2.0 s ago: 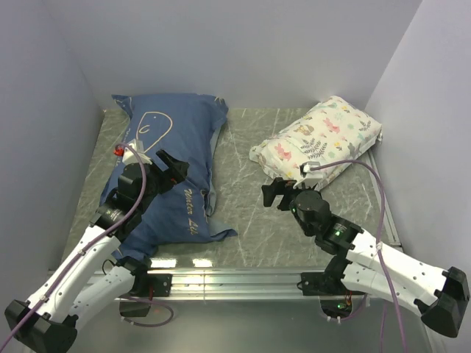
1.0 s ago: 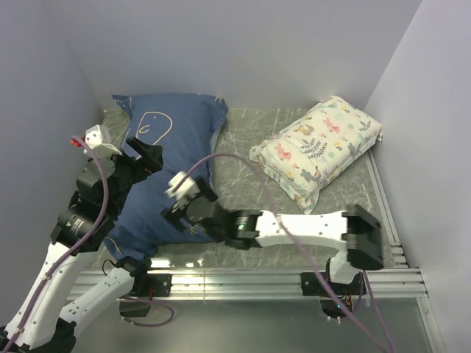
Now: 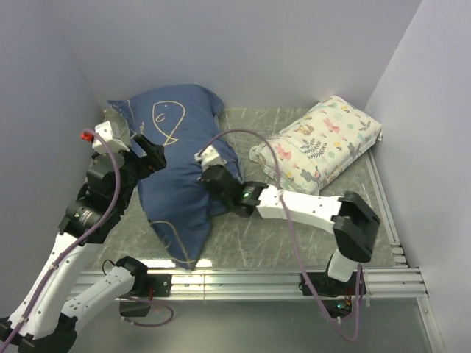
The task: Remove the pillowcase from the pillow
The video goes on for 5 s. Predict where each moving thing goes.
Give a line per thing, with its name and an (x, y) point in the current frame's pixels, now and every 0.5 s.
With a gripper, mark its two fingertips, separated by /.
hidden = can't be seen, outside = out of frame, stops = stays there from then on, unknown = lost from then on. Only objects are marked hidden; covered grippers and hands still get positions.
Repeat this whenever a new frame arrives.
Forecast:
blue pillowcase: (180, 163) (183, 165) (185, 166) (185, 166) (184, 169) (165, 169) (150, 179) (160, 173) (167, 169) (166, 168) (166, 165)
robot's left gripper: (135, 156)/(162, 146) (144, 187)/(166, 173) (137, 202)/(148, 183) (154, 184)/(154, 184) (142, 160)/(142, 160) (138, 139)/(138, 139) (199, 131)/(199, 131) (201, 137)/(201, 137) (196, 110)/(206, 104) (166, 127)/(183, 118) (184, 169)/(204, 166)
robot's right gripper: (213, 182)/(213, 182) (230, 187)/(230, 187) (230, 189)/(231, 189) (230, 189)/(230, 189) (225, 179)/(247, 172) (191, 167)/(207, 163) (174, 178)/(186, 177) (207, 152)/(222, 153) (225, 166)/(242, 164) (203, 208)/(222, 200) (222, 204)/(222, 204)

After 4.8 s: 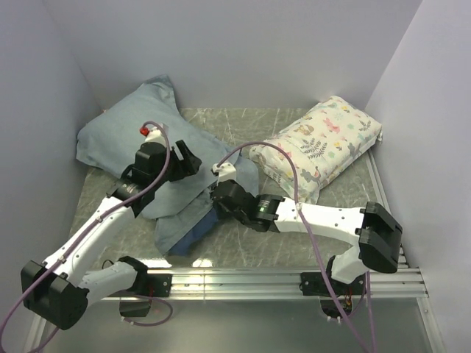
blue pillowcase: (166, 166) (166, 163) (166, 163) (168, 163) (170, 165) (170, 165) (170, 165) (171, 166) (171, 167) (171, 167) (171, 175)
robot's left gripper: (181, 166)/(199, 161) (196, 176)/(217, 177) (203, 166)/(203, 166) (196, 143)/(210, 144) (210, 171)/(231, 179) (208, 172)/(226, 181) (198, 145)/(198, 145) (192, 142)/(192, 142) (196, 144)/(196, 144) (192, 145)/(192, 145) (189, 140)/(189, 140)
robot's right gripper: (214, 204)/(215, 204) (230, 207)/(230, 207) (232, 206)/(232, 206) (247, 211)/(247, 211) (253, 219)/(253, 219) (254, 219)/(254, 219) (258, 220)/(258, 220) (253, 217)/(263, 216) (208, 179)/(227, 174) (230, 176)/(230, 176) (253, 217)/(253, 217)

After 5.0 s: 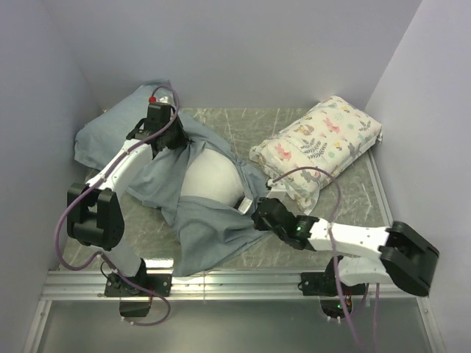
blue pillowcase: (171, 175) (173, 176) (174, 177) (175, 177) (175, 177) (175, 177) (176, 176) (176, 176) (179, 176) (181, 179) (175, 174)
robot's left gripper: (189, 140)/(189, 140) (185, 139)/(193, 137) (181, 128)/(202, 127) (175, 130)/(189, 129) (188, 135)/(204, 134) (182, 125)/(203, 124) (210, 159)/(233, 167) (214, 172)/(238, 182) (222, 176)/(222, 176) (221, 175)/(221, 175) (206, 152)/(206, 152)
robot's right gripper: (253, 217)/(253, 217) (241, 217)/(256, 215) (239, 191)/(258, 190) (239, 187)/(256, 186) (241, 191)/(256, 190) (246, 190)/(252, 190) (252, 188)/(252, 188) (252, 189)/(252, 189) (261, 184)/(261, 184) (256, 165)/(256, 165) (251, 180)/(251, 180)

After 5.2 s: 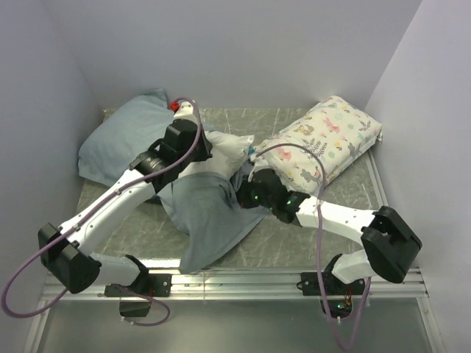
blue pillowcase: (172, 171) (174, 168) (176, 167) (177, 166) (168, 162) (162, 160) (162, 165) (163, 167) (166, 165) (166, 165) (171, 168)
white pillow: (174, 154) (174, 149) (176, 148) (177, 146) (177, 140) (175, 138) (174, 148) (181, 153) (190, 157) (193, 157) (202, 155)
robot's left gripper: (210, 145)/(210, 145) (214, 138)/(214, 138) (216, 135)/(216, 135) (217, 133)/(217, 133) (201, 101)/(201, 101) (195, 98)/(195, 98) (202, 123)/(202, 123) (222, 137)/(222, 137) (231, 144)/(231, 144) (216, 132)/(229, 130) (170, 120)/(191, 116)
robot's right gripper: (236, 196)/(236, 196) (234, 188)/(251, 184) (204, 214)/(221, 204) (213, 217)/(213, 217) (213, 244)/(213, 244) (198, 245)/(198, 245) (202, 226)/(216, 220) (224, 205)/(244, 201) (212, 196)/(233, 193) (225, 185)/(225, 185) (232, 176)/(232, 176)

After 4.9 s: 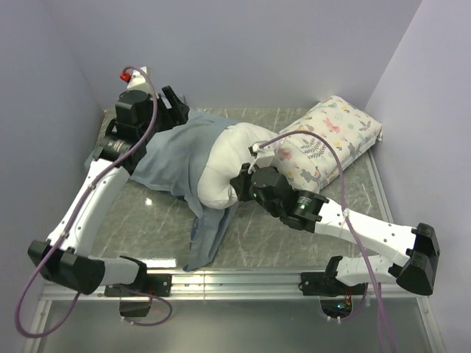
blue pillowcase: (171, 168) (170, 168) (171, 175) (167, 174) (174, 173) (181, 172) (175, 172) (122, 173) (140, 170) (140, 168) (139, 160)
white pillow: (202, 155) (205, 152) (206, 146) (212, 145) (215, 140) (209, 138) (206, 140) (187, 167) (189, 180) (189, 177) (190, 170)
robot's left gripper: (168, 113)/(189, 108) (180, 128)/(180, 128) (139, 125)/(139, 125) (129, 133)/(134, 129) (134, 134)/(153, 125) (165, 171)/(165, 171) (134, 157)/(134, 157) (135, 108)/(135, 108) (171, 138)/(175, 138) (175, 121)/(191, 118) (175, 119)/(196, 115)
robot's right gripper: (232, 180)/(232, 180) (232, 169)/(232, 169) (239, 154)/(239, 154) (247, 154)/(247, 154) (244, 135)/(244, 135) (243, 132)/(243, 132) (247, 132)/(247, 132) (239, 178)/(239, 178) (236, 182)/(257, 178) (227, 201)/(251, 190) (224, 181)/(234, 178)

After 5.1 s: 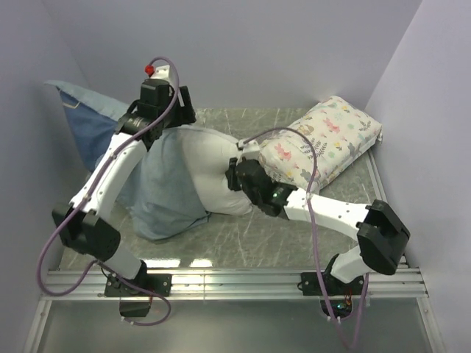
blue pillowcase: (139, 159) (147, 149) (151, 148) (157, 151) (159, 151) (163, 151) (160, 161) (153, 187) (155, 181) (156, 176) (166, 164)
white pillow: (191, 169) (194, 160) (201, 159) (212, 162) (213, 165) (221, 163) (223, 163) (230, 176) (232, 173) (233, 170) (236, 173)
robot's left gripper: (173, 116)/(195, 113) (167, 158)/(189, 153) (158, 167)/(158, 167) (136, 166)/(136, 166) (142, 164)/(142, 164) (144, 158)/(144, 158) (138, 149)/(138, 149) (130, 139)/(142, 130) (161, 147)/(185, 144) (180, 179)/(194, 178) (133, 161)/(133, 161)
robot's right gripper: (227, 174)/(232, 173) (234, 161)/(237, 161) (242, 155)/(245, 154) (260, 150)/(275, 150) (223, 161)/(248, 151) (202, 192)/(219, 179) (221, 162)/(221, 162) (230, 165)/(230, 165) (228, 157)/(228, 157) (227, 153)/(227, 153) (235, 144)/(235, 144)

